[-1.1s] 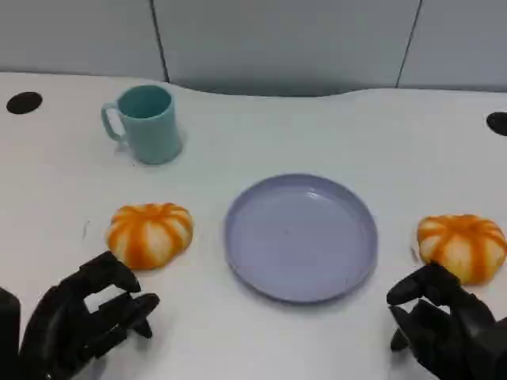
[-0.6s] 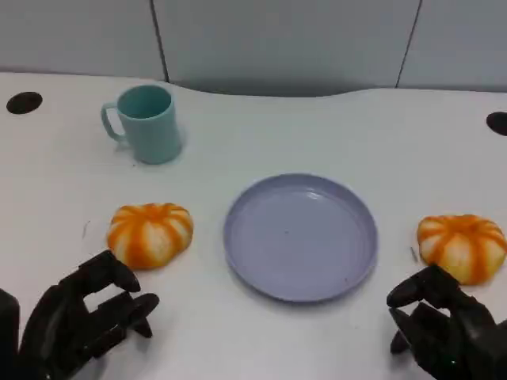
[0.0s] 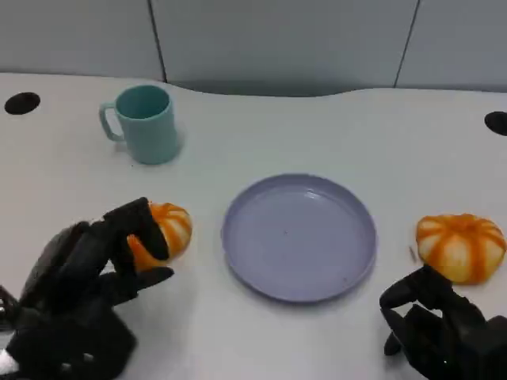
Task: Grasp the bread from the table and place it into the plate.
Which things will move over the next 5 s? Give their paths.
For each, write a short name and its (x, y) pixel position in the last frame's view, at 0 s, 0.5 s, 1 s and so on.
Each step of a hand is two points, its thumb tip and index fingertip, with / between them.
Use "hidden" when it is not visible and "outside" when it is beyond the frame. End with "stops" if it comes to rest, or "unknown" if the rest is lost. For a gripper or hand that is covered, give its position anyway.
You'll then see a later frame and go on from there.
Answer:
orange striped bread bun: (150, 235) (150, 235) (153, 231) (158, 226) (149, 224) (135, 219) (188, 209) (242, 198) (286, 193) (294, 206) (303, 219)
left robot hand: (171, 272)/(165, 256) (158, 272)/(186, 206) (160, 266)/(192, 199) (166, 258)/(195, 203) (179, 253)/(192, 216) (169, 241)/(175, 212) (222, 235)/(224, 210) (275, 229)/(274, 208) (316, 223)/(316, 199) (313, 221)/(329, 160) (309, 218)/(342, 120)
right robot hand: (383, 310)/(382, 303) (378, 306)/(377, 300) (379, 307)/(378, 300) (381, 309)/(379, 302) (382, 308)/(380, 301) (383, 306)/(381, 299) (381, 307)/(379, 299) (379, 307)/(378, 299) (377, 307)/(376, 299) (374, 308)/(373, 300) (371, 308)/(370, 301)

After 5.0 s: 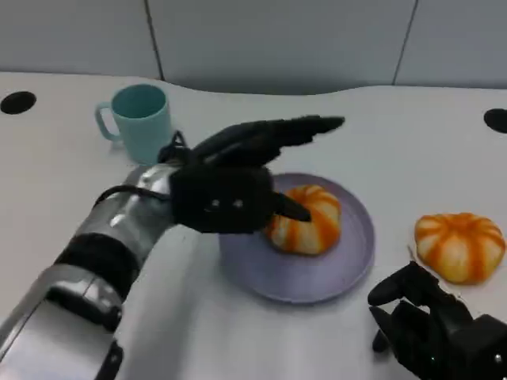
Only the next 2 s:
left robot hand: (309, 218)/(342, 120) (203, 226)/(216, 153) (170, 265)/(158, 241) (146, 291)/(129, 285) (145, 293)/(126, 289)
right robot hand: (371, 308)/(370, 301) (378, 308)/(376, 299) (380, 309)/(378, 302) (383, 309)/(381, 302) (385, 307)/(383, 299)

